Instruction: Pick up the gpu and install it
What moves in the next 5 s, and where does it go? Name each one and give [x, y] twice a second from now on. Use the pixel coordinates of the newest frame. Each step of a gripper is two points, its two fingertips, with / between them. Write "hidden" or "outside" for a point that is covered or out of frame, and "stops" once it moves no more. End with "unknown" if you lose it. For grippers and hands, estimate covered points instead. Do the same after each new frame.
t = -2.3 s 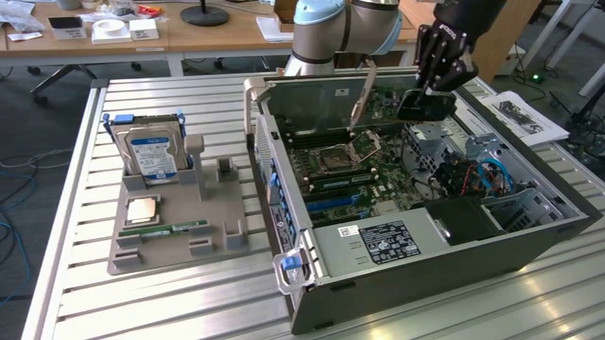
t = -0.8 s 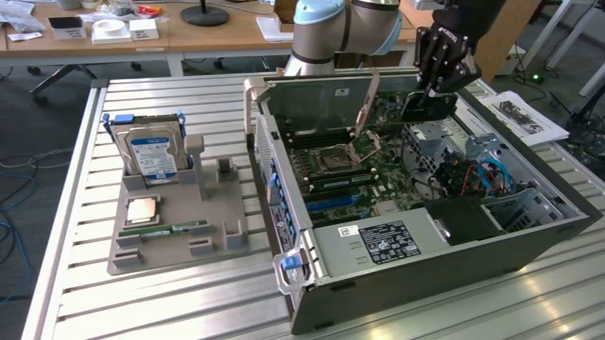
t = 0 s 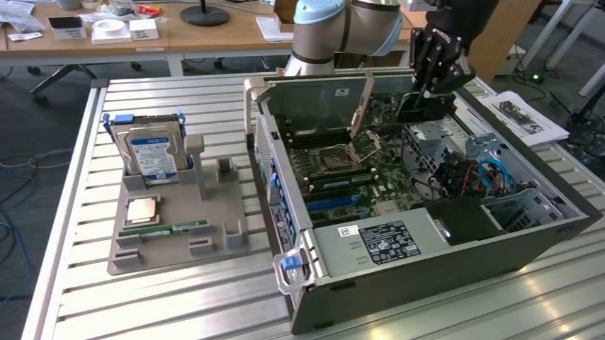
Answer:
graphics card: [404, 106] [397, 107] [390, 109] [389, 111] [387, 112] [386, 114] [384, 120] [382, 124] stops
black robot gripper: [421, 94]/[423, 100] [414, 95]/[416, 101] [406, 97]/[409, 102] [405, 99]/[408, 105] [404, 102]/[407, 107] [403, 104]/[406, 110] [400, 110]/[403, 115] [398, 114]/[401, 120] stops

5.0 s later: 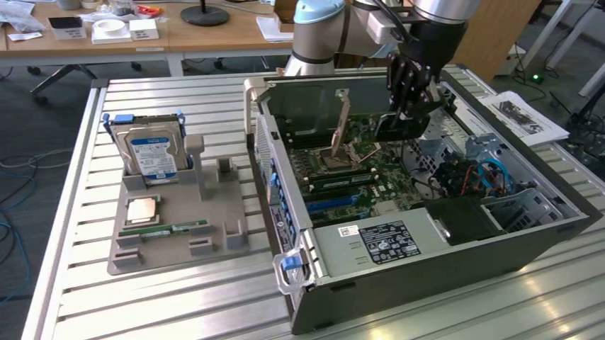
graphics card: [381, 127] [380, 129] [379, 132] [378, 135] [377, 137] stops
black robot gripper: [397, 117]/[400, 123] [396, 120]/[399, 125] [394, 122]/[397, 128] [393, 125]/[396, 131] [393, 127]/[395, 133] [393, 128]/[396, 134] stops

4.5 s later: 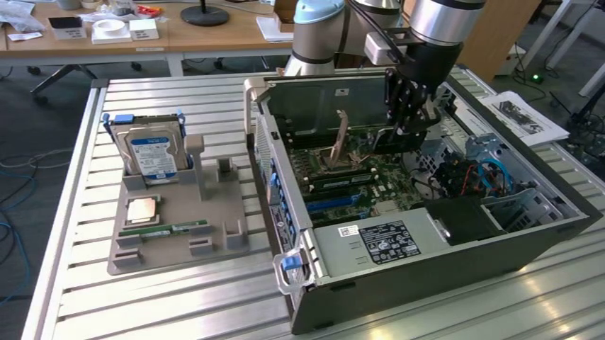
graphics card: [379, 141] [379, 141] [378, 142] [377, 144] [377, 145] [376, 147] [376, 149] [375, 151] [373, 154] stops
black robot gripper: [394, 131]/[397, 137] [394, 132]/[397, 138] [393, 133]/[396, 139] [392, 135]/[395, 141] [392, 136]/[395, 141] [391, 138]/[394, 143] [391, 139]/[394, 145] [390, 141]/[393, 147] [389, 144]/[392, 150] stops

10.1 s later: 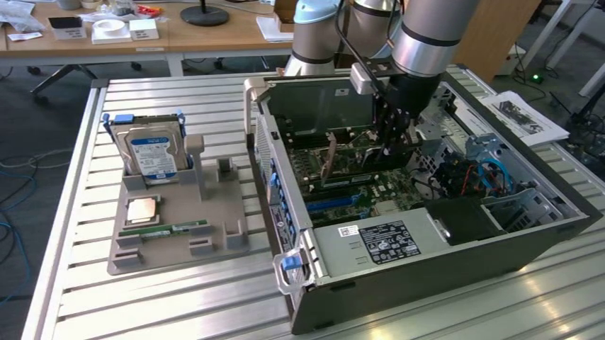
graphics card: [366, 161] [366, 161] [365, 162] [364, 163] [363, 165] [362, 166] [361, 166] [359, 167] [356, 168] stops
black robot gripper: [381, 152]/[384, 158] [381, 152]/[384, 158] [381, 153]/[383, 158] [379, 154]/[382, 160] [378, 155]/[381, 161] [377, 157]/[380, 162] [377, 158]/[379, 164] [374, 159]/[377, 164] [372, 159]/[375, 165] stops

